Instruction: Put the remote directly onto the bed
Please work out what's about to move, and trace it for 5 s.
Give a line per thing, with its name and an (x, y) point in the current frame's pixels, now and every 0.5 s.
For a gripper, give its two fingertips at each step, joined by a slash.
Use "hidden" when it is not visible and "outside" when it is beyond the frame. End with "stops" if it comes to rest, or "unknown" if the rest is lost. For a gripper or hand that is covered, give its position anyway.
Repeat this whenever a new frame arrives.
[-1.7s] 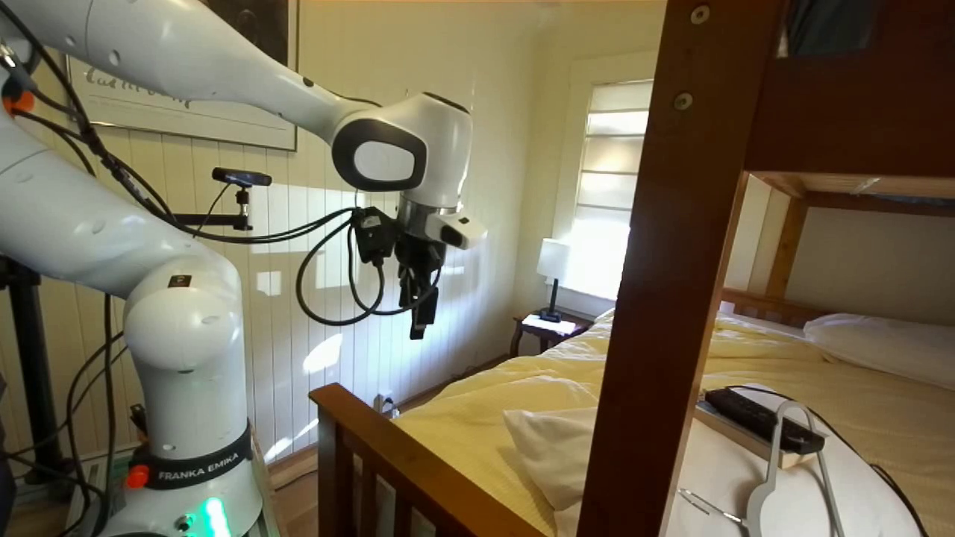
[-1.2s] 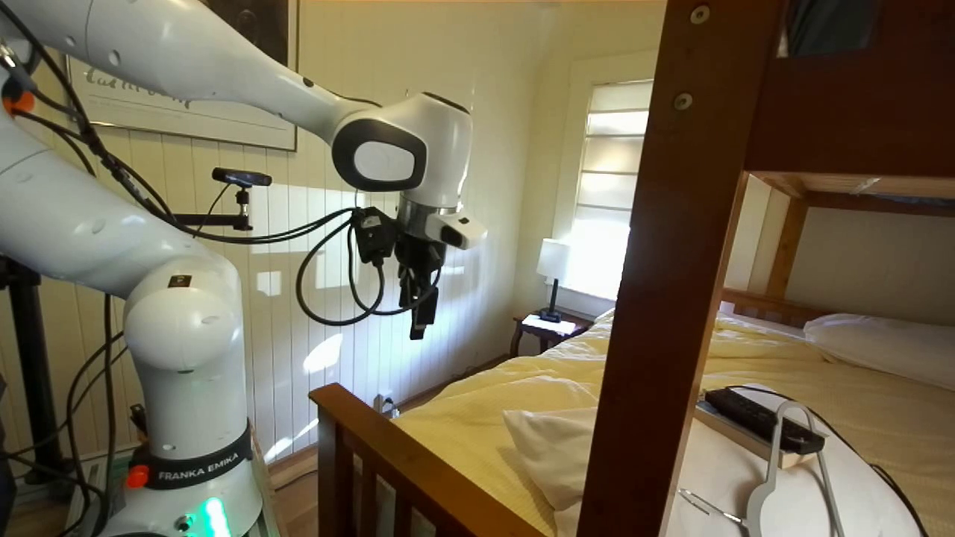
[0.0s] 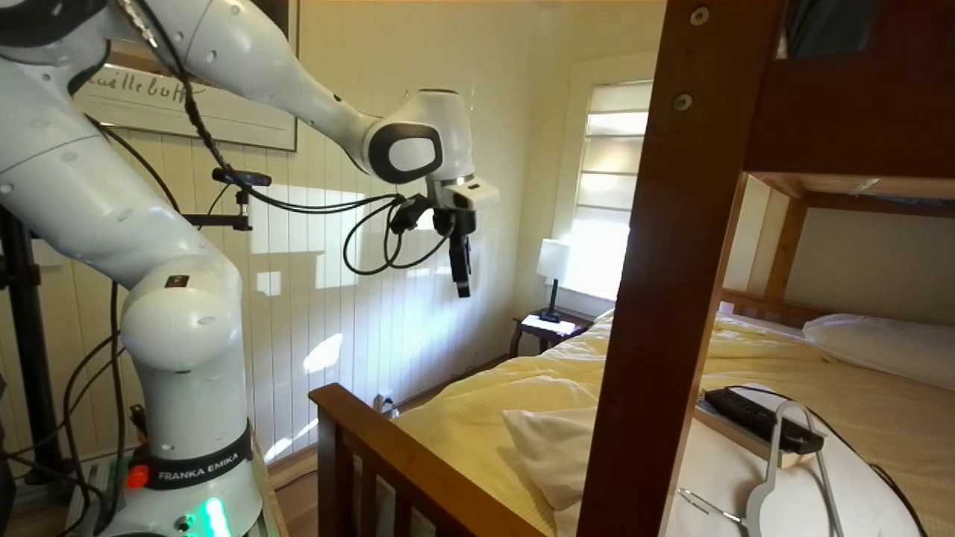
gripper: (466, 296)/(468, 276) (504, 279)/(513, 261) (526, 286)/(541, 267) (527, 286)/(542, 267) (571, 289)/(594, 270) (602, 291)/(634, 274) (601, 300)/(636, 285) (617, 330)/(644, 309) (622, 335)/(648, 312) (645, 351)/(668, 332) (675, 384)/(696, 364)

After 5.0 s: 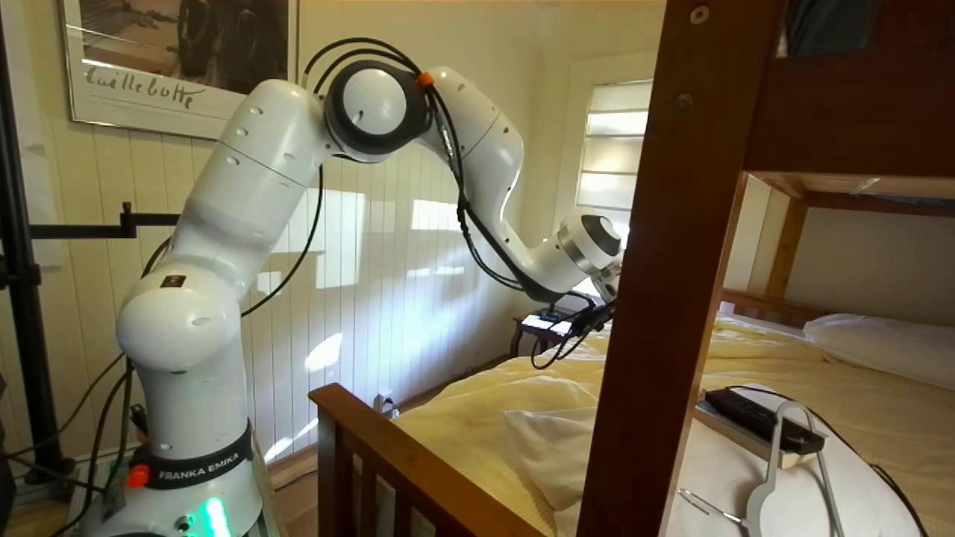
gripper: (675, 384)/(696, 364) (679, 391)/(701, 371) (730, 374)/(735, 343) (724, 388)/(726, 358) (701, 366)/(711, 342) (695, 382)/(711, 359) (723, 407)/(740, 382) (718, 412)/(736, 389) (706, 412)/(727, 393) (720, 415)/(741, 396) (725, 414)/(745, 394)

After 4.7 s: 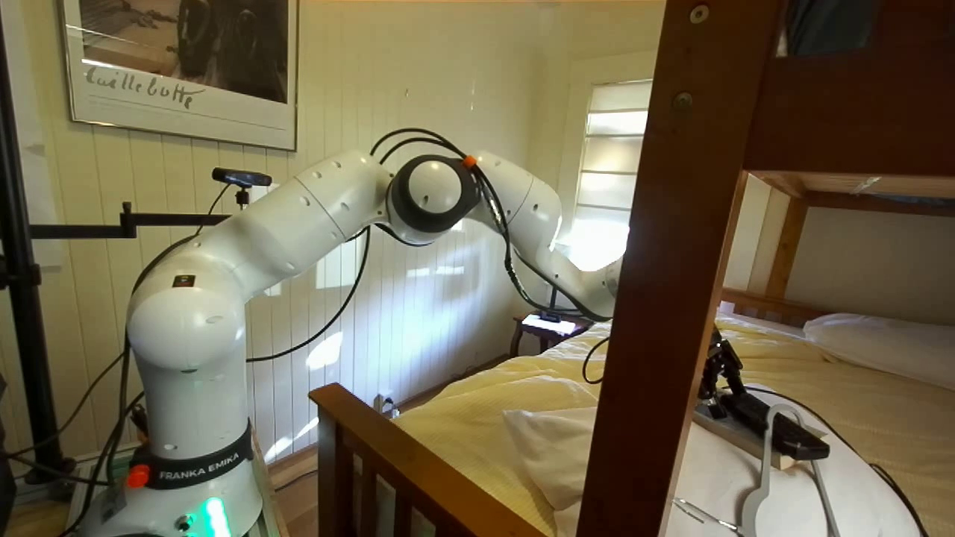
black remote control: (771, 425) (773, 427) (773, 427) (781, 429) (744, 384) hidden hidden hidden hidden hidden hidden
light grey headphones: (783, 486) (783, 486) (783, 486) (790, 489) (815, 500) (825, 504) stops
gripper: (721, 416)/(741, 397) (731, 411)/(751, 391) (730, 417)/(752, 399) (736, 417)/(752, 404) (725, 388)/(736, 374) (673, 327)/(674, 313) (663, 328)/(660, 312) (674, 359)/(660, 334) (671, 368)/(652, 343) (651, 394)/(624, 376) (667, 393)/(636, 380)

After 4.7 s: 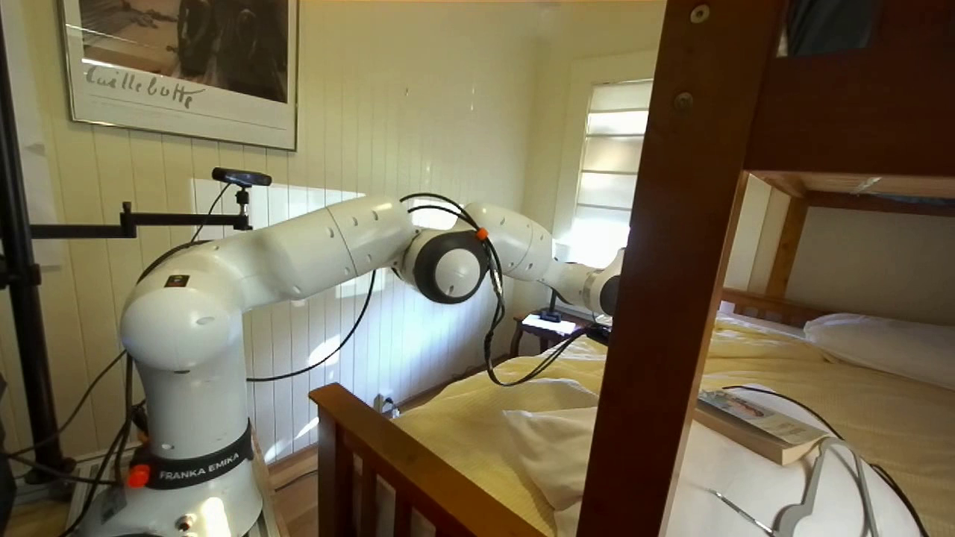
light grey headphones: (825, 504) (825, 504) (825, 504) (825, 504) (825, 504) (825, 504) (826, 505) (829, 508) (832, 510) (836, 512) (845, 517)
gripper: (655, 398)/(626, 383) (678, 389)/(646, 378) (668, 395)/(635, 387) (672, 391)/(639, 385) (673, 394)/(641, 389) (666, 406)/(636, 398) (660, 414)/(632, 399) (665, 421)/(639, 401) (640, 401)/(616, 378) (650, 415)/(622, 396) (664, 424)/(631, 412)

